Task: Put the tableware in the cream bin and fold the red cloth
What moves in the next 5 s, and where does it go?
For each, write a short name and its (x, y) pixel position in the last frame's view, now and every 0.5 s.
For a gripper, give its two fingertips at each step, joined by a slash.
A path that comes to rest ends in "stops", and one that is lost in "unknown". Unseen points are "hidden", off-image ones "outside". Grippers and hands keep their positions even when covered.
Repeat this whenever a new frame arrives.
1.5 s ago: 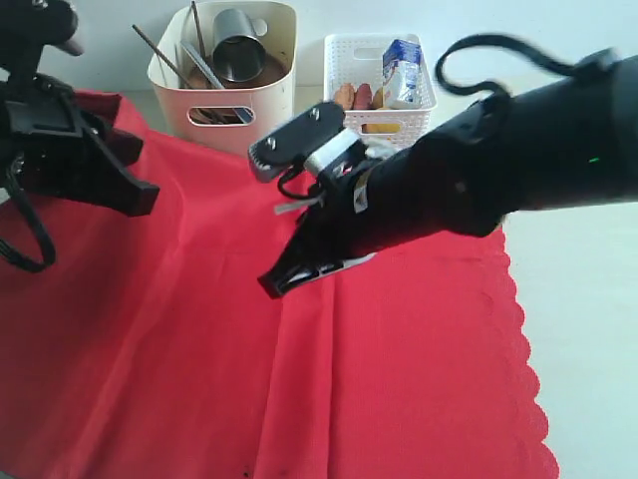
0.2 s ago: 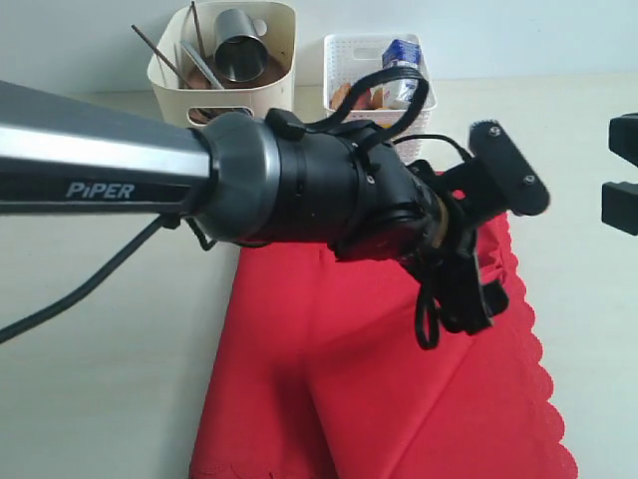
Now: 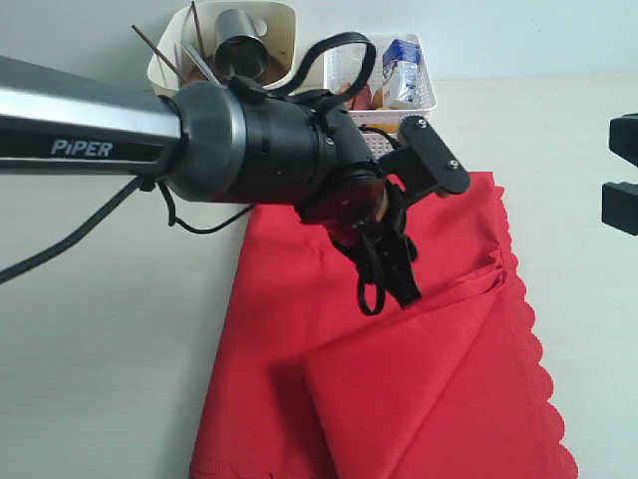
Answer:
red scalloped cloth: (379, 344) (379, 344) (379, 344) (379, 344) (379, 344) (390, 344) (449, 340) (519, 336) (528, 335) (560, 313) (566, 311)
robot's left gripper: (447, 219)/(471, 265) (414, 288)/(415, 290) (599, 424)/(599, 427) (508, 361)/(508, 364) (227, 193)/(228, 193) (182, 184)/(183, 184) (184, 183)/(184, 184) (184, 185)/(184, 185) (183, 187)/(184, 188) (183, 192)/(183, 193) (181, 200)/(181, 201)
robot's right gripper: (612, 132)/(613, 132) (612, 132)/(613, 132) (613, 126)/(614, 126) outside (444, 204)/(445, 204) (396, 285)/(396, 285) (493, 300)/(493, 300) (608, 289)/(609, 289) (503, 253)/(503, 252) (537, 267)/(537, 266) (587, 228)/(587, 228)

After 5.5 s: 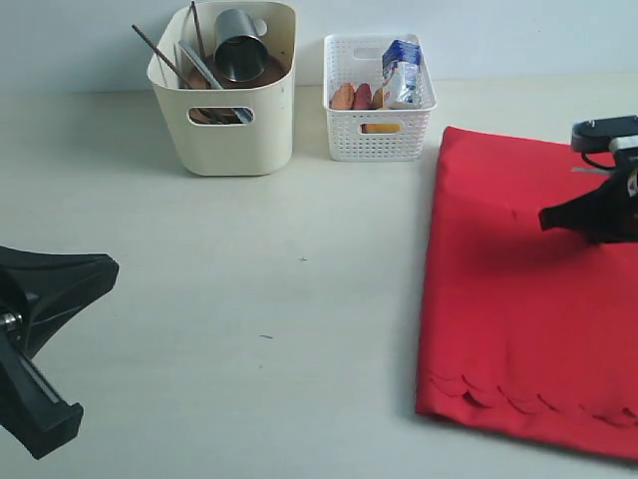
red scalloped cloth: (564, 295) (554, 232) (551, 223) (542, 199) (534, 169) stops
robot's left gripper: (207, 216)/(207, 217) (207, 217)/(208, 217) (201, 215)/(202, 215) (201, 215)/(202, 215) (199, 205)/(199, 206) (181, 189)/(182, 189) (149, 196)/(150, 196) outside outside outside outside
robot's right gripper: (592, 244)/(592, 244) (588, 171)/(588, 171) (613, 194)/(614, 194) (553, 206)/(554, 206) (578, 133)/(579, 133) outside outside outside outside outside outside

